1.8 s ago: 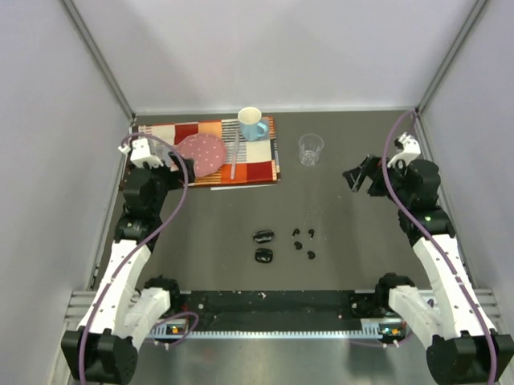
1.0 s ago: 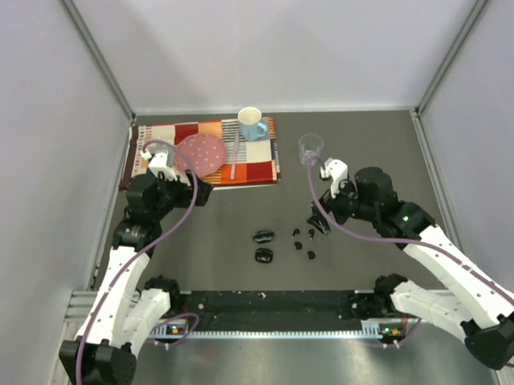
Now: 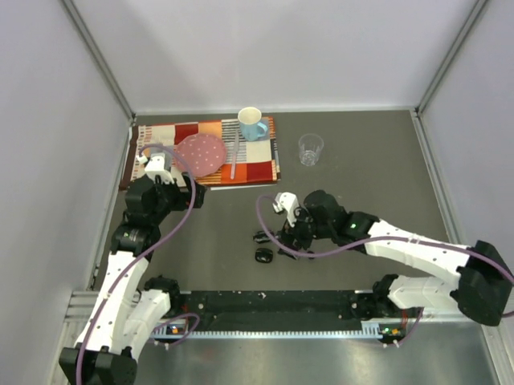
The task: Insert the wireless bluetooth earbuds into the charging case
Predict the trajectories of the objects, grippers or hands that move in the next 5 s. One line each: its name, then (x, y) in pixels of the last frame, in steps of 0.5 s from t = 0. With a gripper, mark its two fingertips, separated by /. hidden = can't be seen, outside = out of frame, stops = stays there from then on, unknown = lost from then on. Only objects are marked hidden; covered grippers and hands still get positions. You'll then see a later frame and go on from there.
black charging case with gold rim: (263, 255) (263, 255) (263, 255) (263, 254) (261, 243) (262, 219) (263, 200) (282, 194) (317, 193) (345, 212) (345, 223)
robot's right gripper: (278, 251)/(287, 230) (266, 260)/(272, 239) (262, 263)/(266, 242) (261, 261)/(264, 243) (265, 262)/(268, 251) (265, 212)/(264, 215) (264, 194)/(261, 202) (284, 193)/(283, 201) (309, 187)/(319, 188) (344, 211)/(356, 209) (341, 223)/(352, 220)

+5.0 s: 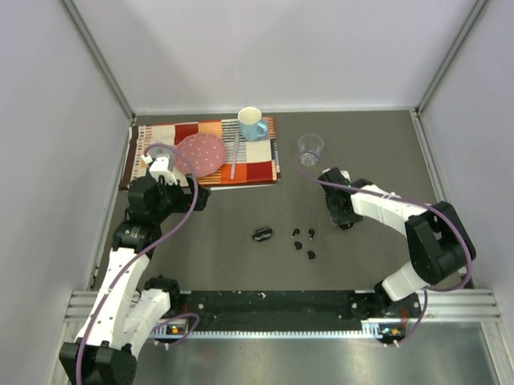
black charging case with gold rim: (345, 224) (341, 220) (309, 213) (296, 212) (294, 210) (294, 208) (272, 193) (268, 182) (268, 183) stops
robot's left gripper: (184, 192)/(209, 191) (194, 190)/(217, 192) (248, 192)/(258, 201) (276, 203)/(286, 209) (289, 211)/(296, 214) (292, 210)/(294, 212) (263, 187)/(268, 191) (265, 181)/(269, 186) (270, 181)/(275, 186) stops
robot's right gripper: (341, 224)/(352, 221) (339, 226)/(351, 224) (303, 212)/(311, 203) (290, 223)/(296, 210) (290, 216)/(296, 204) (287, 218)/(307, 192) (301, 194)/(322, 194) (280, 183)/(294, 196) (272, 176)/(283, 188) (269, 177)/(277, 185) (272, 180)/(275, 183)

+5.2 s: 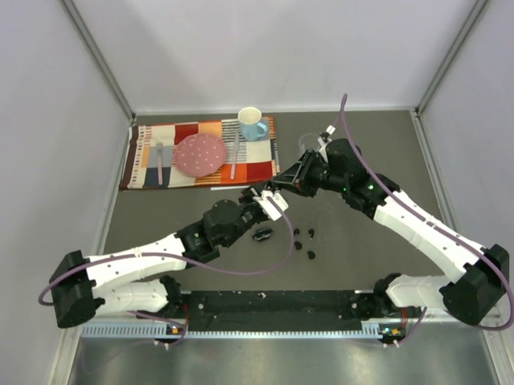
black charging case with gold rim: (269, 185) (278, 184) (287, 194) (290, 210) (291, 213) (293, 214) (295, 213) (295, 210) (289, 193) (288, 183) (288, 180)
robot's left gripper: (269, 181)/(279, 194) (261, 185)/(279, 209) (248, 175)/(264, 202) (277, 200)/(273, 227) (284, 201)/(281, 221) (291, 207)/(290, 211) (291, 208)/(290, 210) (292, 204)/(293, 206) (282, 189)/(284, 193) (281, 178)/(283, 182) (282, 180)/(284, 184)
robot's right gripper: (274, 181)/(277, 183) (276, 178)/(279, 180) (287, 191)/(290, 190) (288, 208)/(289, 205) (288, 210)/(289, 207) (289, 210)/(290, 207) (291, 209)/(291, 206) (288, 200)/(298, 189) (290, 186)/(302, 194) (289, 175)/(289, 194) (291, 167)/(287, 183)

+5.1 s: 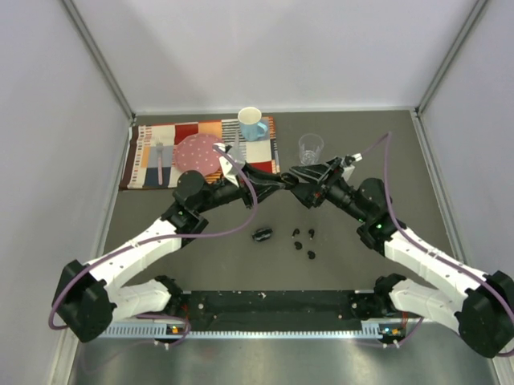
black charging case with gold rim: (288, 180) (288, 179) (287, 179) (285, 180) (283, 182) (273, 187) (260, 194) (265, 203) (268, 207) stops
robot's left gripper: (282, 179)/(284, 183) (282, 177)/(284, 181) (282, 178)/(284, 182) (284, 179)/(289, 190) (286, 183)/(289, 190) (280, 193)/(283, 199) (263, 193)/(266, 200) (269, 201)/(272, 208) (273, 206)/(275, 213) (274, 202)/(276, 210) (273, 211)/(274, 219)
robot's right gripper: (290, 168)/(285, 182) (285, 170)/(280, 183) (285, 172)/(282, 182) (282, 174)/(280, 183) (280, 177)/(279, 186) (283, 173)/(292, 185) (286, 203)/(300, 196) (275, 209)/(289, 201) (273, 203)/(287, 196) (271, 208)/(284, 200) (268, 201)/(281, 194)

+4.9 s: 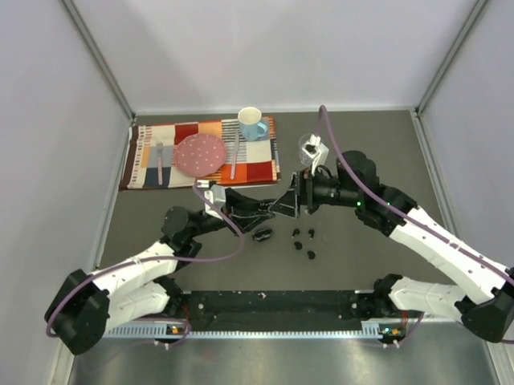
black charging case with gold rim: (267, 207) (264, 209) (253, 206) (245, 203) (240, 201) (237, 200) (237, 202) stops
robot's left gripper: (273, 206)/(275, 214) (269, 209)/(271, 217) (258, 205)/(261, 212) (248, 209)/(252, 216) (243, 201)/(247, 207) (242, 202)/(246, 208) (242, 203)/(245, 209) (242, 206)/(246, 212) stops
robot's right gripper: (270, 206)/(283, 199) (266, 197)/(282, 191) (304, 176)/(323, 180) (315, 190)/(339, 197) (311, 201)/(335, 206) (309, 211)/(333, 215) (308, 214)/(331, 218) (305, 220)/(323, 220) (305, 219)/(325, 219) (307, 221)/(322, 221) (310, 231)/(323, 231)

